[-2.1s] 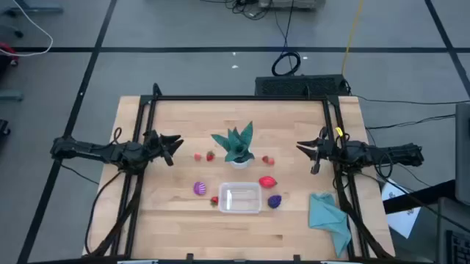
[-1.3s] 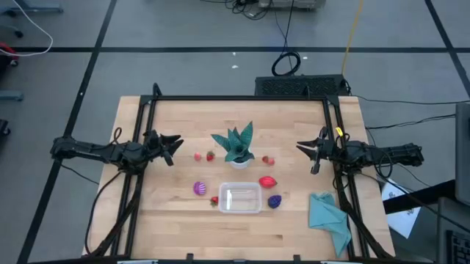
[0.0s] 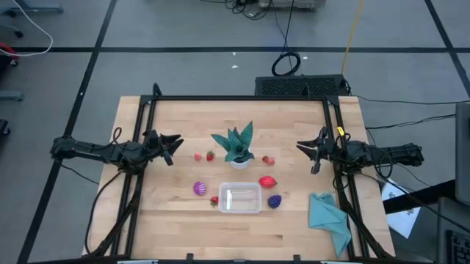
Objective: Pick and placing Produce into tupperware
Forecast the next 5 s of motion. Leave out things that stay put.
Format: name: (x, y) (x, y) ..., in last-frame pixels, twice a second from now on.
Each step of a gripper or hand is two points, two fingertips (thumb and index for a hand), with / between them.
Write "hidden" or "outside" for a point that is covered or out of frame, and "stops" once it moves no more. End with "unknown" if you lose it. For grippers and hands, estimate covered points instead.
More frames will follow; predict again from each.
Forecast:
robot's left gripper: (181, 137)/(184, 141) (179, 132)/(181, 137) (148, 99)/(151, 107) (154, 109)/(158, 117) (153, 115)/(158, 122) (153, 112)/(158, 119) stops
robot's right gripper: (297, 145)/(297, 142) (302, 145)/(302, 142) (339, 124)/(340, 120) (300, 117)/(301, 112) (289, 154)/(290, 149) (278, 172)/(279, 168) (277, 178)/(279, 172) (272, 181)/(274, 174) (270, 186)/(273, 176) stops

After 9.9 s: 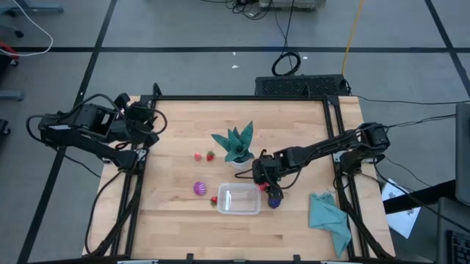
red toy fruit: (264, 186) (263, 187) (263, 187) (262, 186) (262, 187) (262, 187) (263, 185) (266, 181) (268, 183) (266, 191) (251, 194)
robot's right gripper: (263, 190)/(261, 179) (265, 190)/(263, 180) (265, 192)/(263, 181) (263, 189)/(262, 179) (264, 192)/(264, 182) (264, 192)/(263, 182) (267, 190)/(267, 181) (268, 186)/(268, 176) (273, 190)/(273, 180) (270, 197)/(270, 186) (253, 200)/(252, 189)

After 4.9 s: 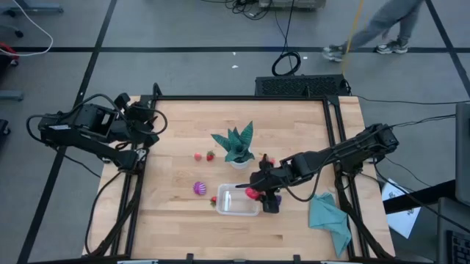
red toy fruit: (253, 193) (243, 198) (240, 197) (238, 196) (238, 197) (240, 198) stops
human hand: outside outside outside outside (147, 9)/(150, 14) (94, 9)/(99, 13) (58, 15)/(64, 17) (94, 43)/(100, 46) (86, 83)/(93, 85) (57, 143)/(63, 145) (58, 240)/(67, 237)
robot's right gripper: (255, 199)/(254, 188) (245, 204)/(244, 193) (243, 201)/(241, 190) (241, 201)/(240, 190) (241, 205)/(240, 194) (244, 206)/(244, 195) stops

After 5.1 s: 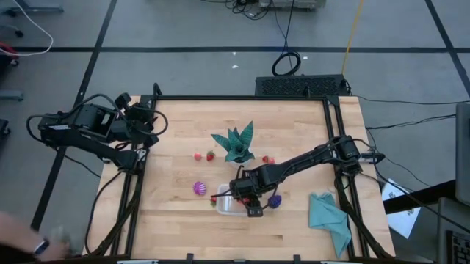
human hand: (59, 258)/(68, 254) outside outside outside outside outside outside (19, 221)/(25, 229) (40, 141)/(48, 150) (62, 103)/(69, 110) (40, 32)/(45, 40)
robot's right gripper: (247, 205)/(246, 195) (245, 205)/(245, 195) (245, 205)/(245, 193) (245, 204)/(244, 193) (252, 201)/(252, 189) (269, 205)/(270, 193) (282, 202)/(280, 190) (280, 203)/(276, 191) stops

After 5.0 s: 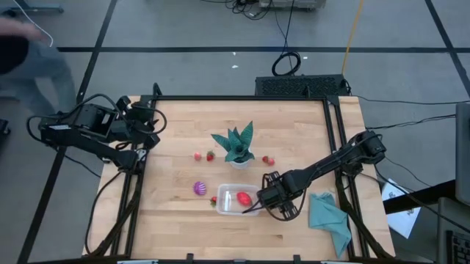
dark blue toy grapes: hidden hidden hidden hidden hidden hidden (260, 203) (245, 202) (232, 204) stops
human hand: (40, 32)/(45, 40) (67, 32)/(65, 40) (40, 14)/(45, 21) outside outside outside outside outside outside outside outside
robot's right gripper: (280, 205)/(275, 194) (277, 206)/(272, 195) (277, 207)/(272, 196) (277, 207)/(272, 196) (276, 206)/(272, 196) (275, 205)/(271, 195) (264, 208)/(260, 196) (247, 207)/(242, 195) (234, 209)/(229, 198) stops

